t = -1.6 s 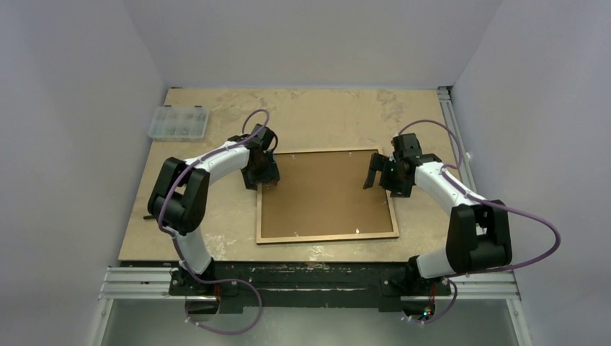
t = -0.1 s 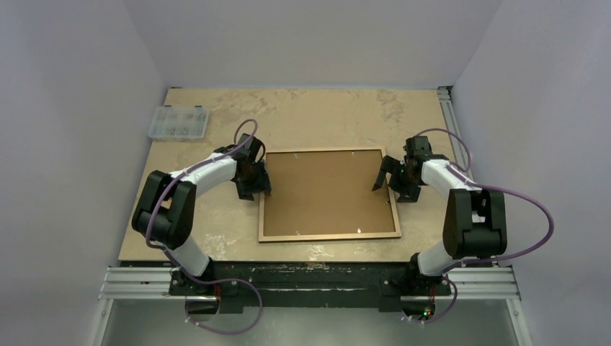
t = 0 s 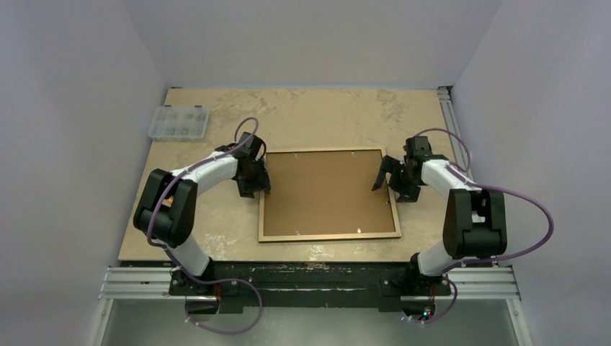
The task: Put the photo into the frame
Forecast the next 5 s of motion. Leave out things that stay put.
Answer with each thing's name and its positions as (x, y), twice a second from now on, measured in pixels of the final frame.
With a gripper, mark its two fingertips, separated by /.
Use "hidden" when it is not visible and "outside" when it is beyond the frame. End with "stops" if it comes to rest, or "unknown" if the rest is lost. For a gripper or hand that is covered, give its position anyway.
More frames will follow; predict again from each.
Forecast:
picture frame with photo: (327, 193) (323, 192) (319, 191) (310, 189) (301, 188) (292, 185) (285, 179) (279, 179) (274, 169) (266, 165) (259, 162)
robot's left gripper: (256, 196)/(268, 192) (259, 190)/(265, 188) (243, 189)/(265, 183) (250, 192)/(276, 192) (280, 203)/(303, 215) (299, 206)/(317, 229) (307, 210)/(321, 234) (303, 204)/(312, 216) (296, 204)/(299, 208) (285, 195)/(288, 200) (265, 197)/(269, 202)
robot's right gripper: (373, 189)/(395, 199) (373, 189)/(395, 199) (356, 195)/(379, 201) (339, 208)/(362, 208) (354, 219)/(359, 219) (354, 203)/(355, 203) (349, 195)/(350, 195) (345, 195)/(346, 195) (332, 182)/(354, 184) (346, 154)/(370, 146) (342, 188)/(354, 155)

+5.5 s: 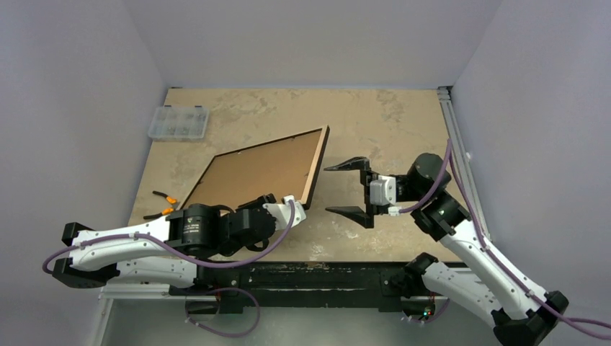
picture frame with photo: (262, 175) (265, 178) (263, 179) (254, 176) (269, 165) (286, 153) (296, 151) (297, 163) (299, 174) (302, 173) (314, 169)
robot's left gripper: (266, 206)/(269, 213) (269, 208)/(273, 215) (268, 204)/(276, 219) (265, 182)/(290, 210) (250, 177)/(277, 201) (261, 191)/(288, 211) (267, 207)/(295, 216) (266, 218)/(294, 215) (252, 226)/(276, 217) (263, 212)/(286, 202) (267, 192)/(292, 188)
robot's right gripper: (326, 207)/(325, 172) (302, 215)/(298, 196) (299, 209)/(297, 199) (309, 201)/(309, 194) (323, 183)/(326, 178) (343, 158)/(346, 156) (355, 163)/(358, 163) (355, 186)/(359, 189) (357, 195)/(375, 204) (343, 190)/(361, 193) (340, 213)/(360, 212)

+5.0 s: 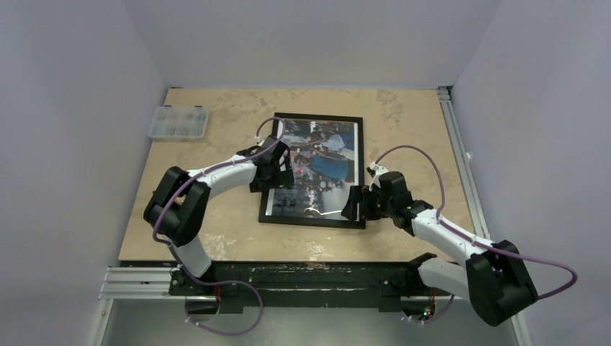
picture frame with photo: (314, 169) (315, 169) (311, 172) (313, 171) (320, 170) (328, 172) (334, 179) stops
robot's left gripper: (267, 191)/(292, 187) (276, 169)/(301, 167) (253, 212)/(278, 202) (259, 218)/(276, 207) (271, 203)/(274, 201) (275, 193)/(278, 192) (271, 188)/(274, 188) (267, 187)/(275, 187) (251, 172)/(273, 172) (231, 175)/(254, 178) (207, 187)/(235, 186)
robot's right gripper: (340, 214)/(360, 212) (304, 242)/(321, 236) (301, 231)/(318, 223) (350, 174)/(370, 179) (351, 169)/(369, 173) (351, 172)/(370, 176) (354, 172)/(372, 174) (354, 172)/(373, 174) (355, 171)/(374, 172) (361, 167)/(381, 164) (386, 172)/(413, 173)

